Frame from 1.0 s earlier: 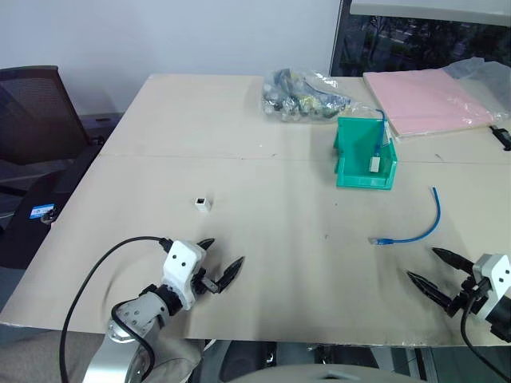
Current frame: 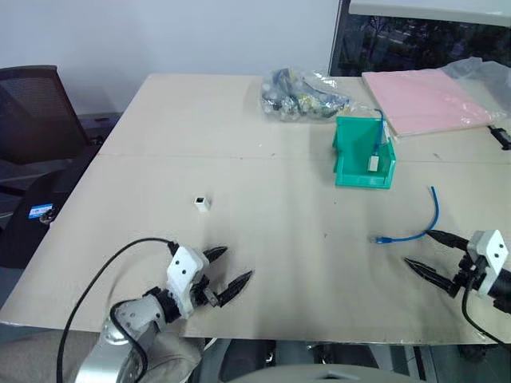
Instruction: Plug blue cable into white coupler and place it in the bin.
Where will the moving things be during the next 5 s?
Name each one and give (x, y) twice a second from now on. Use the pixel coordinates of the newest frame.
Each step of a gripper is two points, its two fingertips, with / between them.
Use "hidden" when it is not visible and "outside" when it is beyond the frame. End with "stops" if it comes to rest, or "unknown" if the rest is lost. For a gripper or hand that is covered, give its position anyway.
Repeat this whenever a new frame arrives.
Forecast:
blue cable: (418, 227) (418, 227) (392, 218) (350, 207) (346, 207) (344, 201) (366, 194) (371, 192) (383, 184) (388, 174) (386, 176)
left gripper: (228, 247)/(253, 271) (256, 228)/(268, 265) (269, 216)/(276, 257) (278, 205)/(285, 240) (290, 198)/(296, 223) (299, 204)/(302, 212) (324, 209)/(326, 212) (329, 209)/(331, 211) (309, 203)/(315, 217) (201, 191)/(226, 199) (200, 193)/(225, 199)
right gripper: (425, 231)/(403, 258) (393, 229)/(386, 249) (353, 224)/(351, 234) (330, 207)/(323, 225) (362, 203)/(344, 233) (378, 213)/(354, 240) (350, 217)/(337, 235) (335, 200)/(331, 207) (341, 193)/(337, 197) (346, 184)/(343, 187) (344, 187)/(341, 191)

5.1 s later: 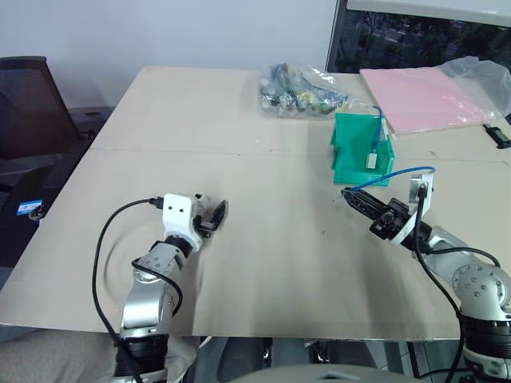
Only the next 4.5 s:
blue cable: (386, 176) (389, 176) (367, 164) (357, 173) (357, 174) (352, 173) (359, 157) (393, 110) (368, 131) (366, 129)
white coupler: (203, 204) (224, 200) (305, 229) (312, 226) (313, 226) (309, 228) (313, 212) (349, 156) (343, 160) (340, 160)
left gripper: (200, 194)/(225, 199) (223, 195)/(235, 199) (310, 227)/(312, 239) (317, 220)/(320, 235) (317, 221)/(320, 236) (316, 221)/(318, 240) (311, 200)/(316, 235) (283, 159)/(305, 184) (286, 148)/(313, 171) (249, 180)/(275, 201)
right gripper: (344, 188)/(341, 191) (347, 188)/(343, 192) (318, 195)/(315, 203) (312, 214)/(310, 224) (313, 216)/(311, 225) (310, 217)/(307, 226) (317, 197)/(313, 206) (363, 134)/(355, 141) (391, 103)/(373, 112) (415, 182)/(389, 202)

